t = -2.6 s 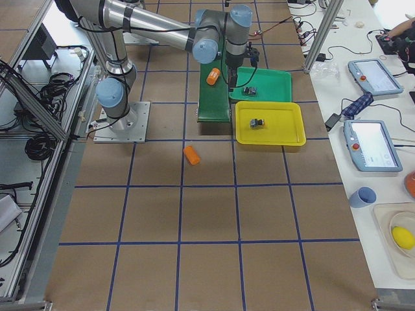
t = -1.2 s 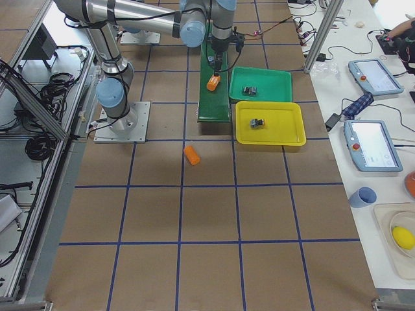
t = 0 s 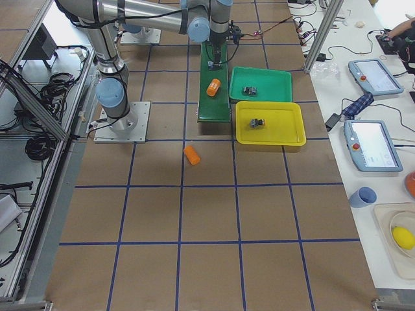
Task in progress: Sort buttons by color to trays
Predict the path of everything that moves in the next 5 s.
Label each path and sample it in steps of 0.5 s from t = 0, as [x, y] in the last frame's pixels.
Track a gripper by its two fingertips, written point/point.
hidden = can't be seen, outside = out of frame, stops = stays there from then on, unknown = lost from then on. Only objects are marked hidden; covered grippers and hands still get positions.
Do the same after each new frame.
orange cylinder with white print: [213, 87] [213, 90] [213, 92] [213, 95] [213, 97] [213, 100] [213, 102] [213, 105] [213, 108] [213, 111] [210, 123]
green-capped push button: [213, 65] [213, 67] [213, 69] [214, 71] [214, 73] [223, 72] [233, 70] [240, 73] [247, 79] [253, 84] [253, 84]
robot's right gripper: [214, 56]/[215, 68] [218, 56]/[219, 68] [217, 60]/[218, 71] [215, 64]/[215, 75] [216, 68]/[216, 78] [220, 73]/[220, 77] [234, 67]/[235, 71] [252, 72]/[252, 76] [253, 76]/[254, 81] [249, 67]/[251, 78] [229, 60]/[229, 71]

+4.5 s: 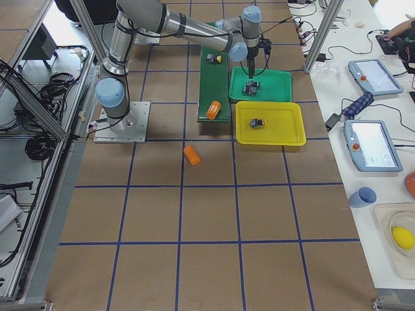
orange cylinder with white print: [213, 110] [210, 123] [207, 135] [204, 144] [203, 145] stops
yellow-capped push button: [214, 58] [214, 60] [214, 62] [214, 64] [214, 67] [214, 69] [214, 71] [215, 74] [217, 77] [233, 84] [248, 95]
robot's right gripper: [249, 67]/[251, 78] [230, 60]/[230, 71] [214, 61]/[213, 72] [213, 59]/[212, 71] [213, 58]/[212, 70] [216, 58]/[216, 70] [217, 63]/[217, 74] [216, 67]/[216, 78] [219, 75]/[219, 79] [233, 76]/[233, 79] [254, 94]/[254, 98]

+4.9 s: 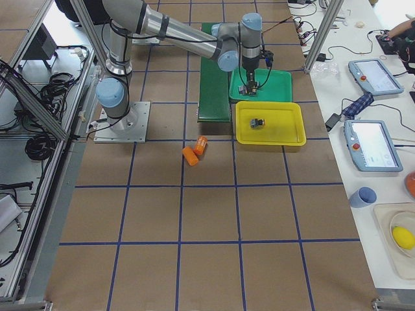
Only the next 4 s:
yellow-capped push button: [246, 90] [257, 110] stops
robot's right gripper: [250, 88]/[250, 92] [259, 107]/[260, 111] [253, 95]/[256, 106] [237, 78]/[239, 90] [213, 56]/[214, 68] [203, 42]/[204, 54] [199, 38]/[200, 51] [196, 39]/[196, 52] [194, 40]/[195, 52]

